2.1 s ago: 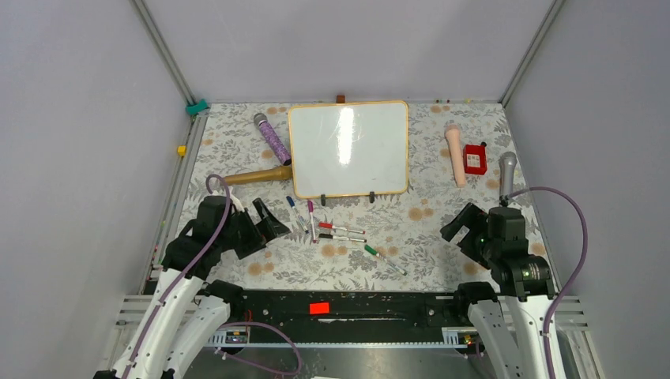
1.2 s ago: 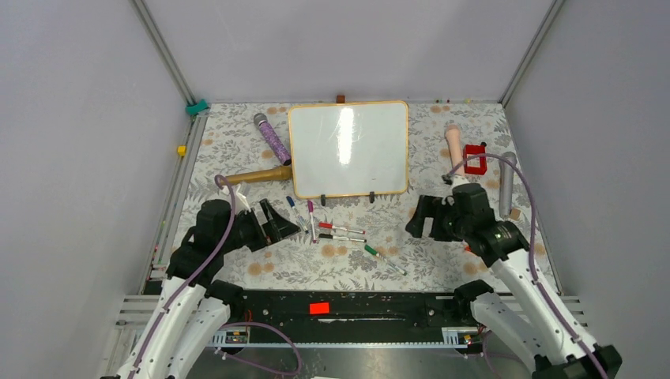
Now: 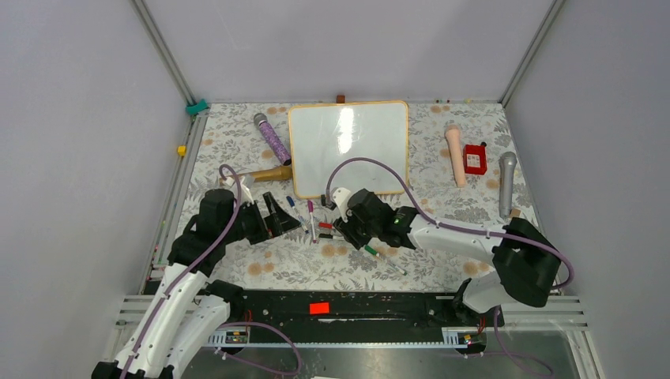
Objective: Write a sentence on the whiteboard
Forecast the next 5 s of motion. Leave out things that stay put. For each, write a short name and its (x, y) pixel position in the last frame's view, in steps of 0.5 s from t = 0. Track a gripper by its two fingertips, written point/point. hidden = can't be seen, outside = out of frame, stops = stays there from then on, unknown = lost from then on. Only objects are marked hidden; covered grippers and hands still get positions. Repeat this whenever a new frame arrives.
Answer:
black marker: (342, 238) (342, 237) (343, 237) (346, 237) (340, 236) (328, 231) (326, 230) (326, 226) (327, 222) (328, 210) (330, 200)
black marker cap: (326, 236) (326, 235) (327, 232) (331, 229) (328, 225) (313, 217) (310, 217) hidden hidden hidden hidden
red-capped marker: (341, 228) (341, 228) (341, 228) hidden (347, 216) hidden hidden hidden (347, 217) stops
robot's left gripper: (279, 230)/(300, 222) (279, 229)/(300, 221) (278, 229)/(299, 222) (277, 231)/(298, 223) (293, 222)/(306, 208) (300, 214)/(308, 201) (305, 218)/(311, 208) (309, 217)/(309, 216) (310, 212)/(311, 211) (314, 202)/(314, 201) (313, 190)/(313, 189)
robot's right gripper: (346, 239)/(353, 229) (347, 245)/(352, 236) (345, 240)/(349, 234) (351, 241)/(351, 240) (347, 241)/(347, 240) (332, 236)/(333, 235) (324, 233)/(325, 232) (323, 233)/(324, 232) (322, 237)/(335, 228) (333, 218)/(355, 213) (351, 204)/(368, 211)

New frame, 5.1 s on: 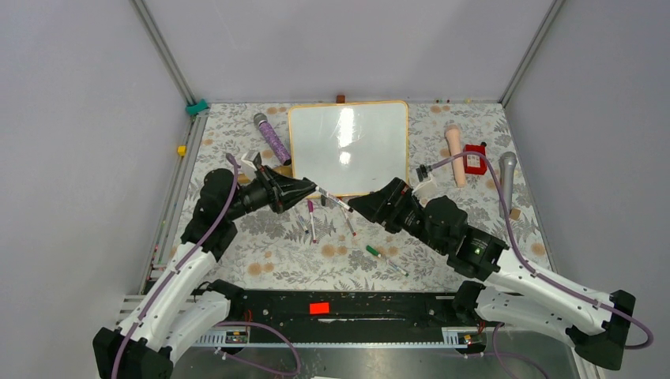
black marker cap: hidden hidden hidden hidden (330, 196) (322, 202) (314, 206) (313, 206) hidden hidden hidden
robot's left gripper: (315, 186)/(314, 184) (315, 180)/(315, 179) (312, 179)/(312, 178) (309, 177)/(309, 176) (300, 187)/(303, 168) (303, 209)/(310, 197) (313, 211)/(313, 201) (316, 207)/(316, 206) (317, 208)/(317, 206) (318, 202)/(317, 200) (319, 200)/(319, 199)
robot's right gripper: (349, 201)/(365, 209) (332, 193)/(343, 201) (328, 189)/(332, 194) (323, 189)/(324, 190) (343, 200)/(344, 201) (345, 200)/(346, 201) (338, 207)/(339, 208) (338, 208)/(339, 209) (333, 200)/(337, 207) stops

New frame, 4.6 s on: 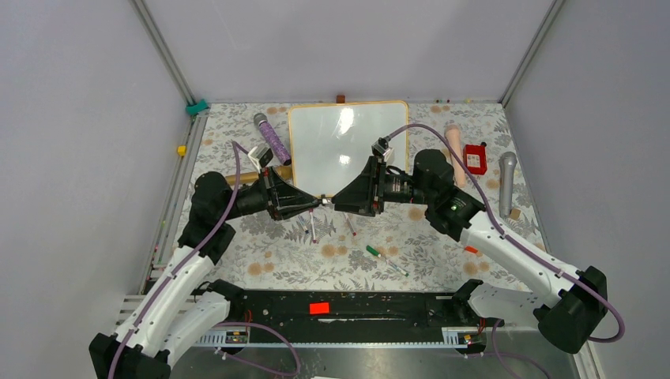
robot's left gripper: (318, 201)/(318, 199) (319, 201)/(319, 200) (320, 202)/(320, 200) (321, 203)/(320, 202) (321, 201)/(321, 199) (322, 200)/(322, 199) (322, 201)/(322, 199) (301, 207)/(302, 206) (288, 241)/(290, 240) (286, 245)/(288, 243) (291, 237)/(293, 236)
robot's right gripper: (332, 199)/(335, 206) (331, 197)/(334, 205) (333, 201)/(334, 207) (335, 200)/(337, 208) (341, 199)/(342, 207) (337, 198)/(337, 202) (338, 200)/(338, 202) (374, 203)/(375, 204) (419, 219)/(421, 222) (437, 228)/(440, 230) (447, 243)/(450, 245)

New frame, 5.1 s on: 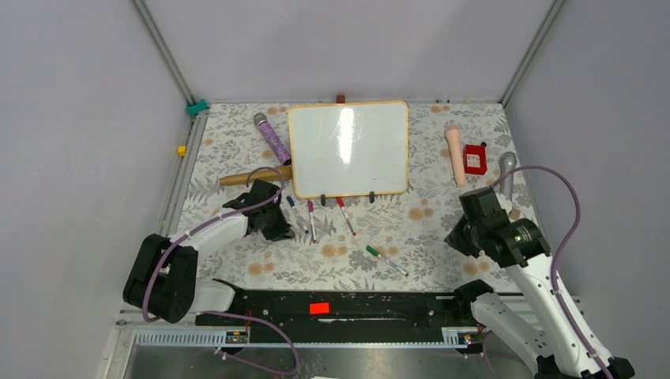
robot's left gripper: (290, 235)/(292, 234) (273, 240)/(287, 233) (272, 235)/(291, 227) (278, 225)/(300, 218) (275, 201)/(301, 196) (279, 167)/(295, 157) (280, 139)/(293, 134) (280, 124)/(289, 122) (295, 126)/(298, 123) (299, 139)/(300, 139) (299, 143)/(300, 143)
robot's right gripper: (446, 239)/(449, 241) (435, 227)/(438, 228) (426, 222)/(429, 224) (431, 209)/(434, 210) (424, 188)/(427, 189) (399, 157)/(402, 157) (348, 120)/(351, 120) (339, 112)/(342, 112) (340, 118)/(343, 118) (342, 127)/(346, 127) (333, 128)/(337, 128)

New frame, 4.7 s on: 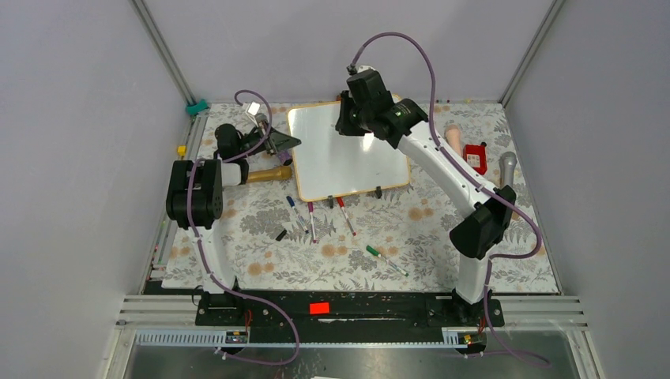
robot's left gripper: (299, 140)/(299, 140) (299, 146)/(301, 146) (297, 134)/(300, 134) (296, 119)/(297, 118) (298, 119)/(298, 119) (296, 121)/(295, 119) (292, 129)/(294, 126) (294, 129)/(294, 128) (295, 132)/(295, 131) (297, 134)/(298, 134) (304, 137)/(304, 137)
robot's right gripper: (337, 127)/(341, 127) (332, 127)/(336, 127) (334, 125)/(337, 125) (332, 123)/(336, 122) (326, 118)/(329, 117) (315, 126)/(319, 125) (318, 126)/(321, 126) (320, 130)/(323, 129) (320, 126)/(323, 126) (326, 131)/(329, 131) (359, 144)/(362, 144)

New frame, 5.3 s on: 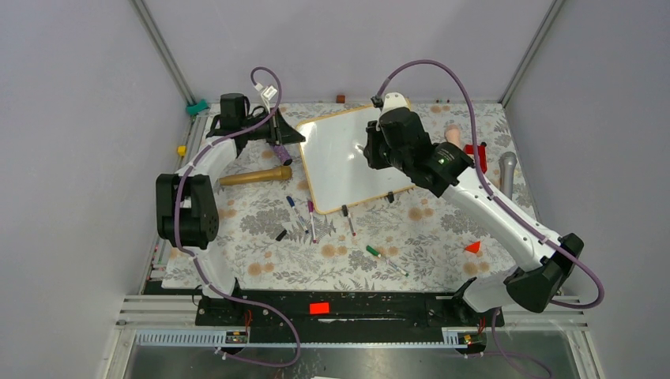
black marker: (372, 153) (371, 149) (353, 136) hidden hidden hidden hidden hidden hidden hidden hidden
robot's right gripper: (365, 151)/(369, 151) (363, 146)/(367, 146) (347, 136)/(350, 135) (394, 108)/(397, 109) (417, 99)/(419, 101) (407, 103)/(408, 105) (399, 127)/(400, 129) (405, 137)/(406, 139) (411, 146)/(412, 148) (431, 103)/(433, 105) (409, 74)/(411, 75)

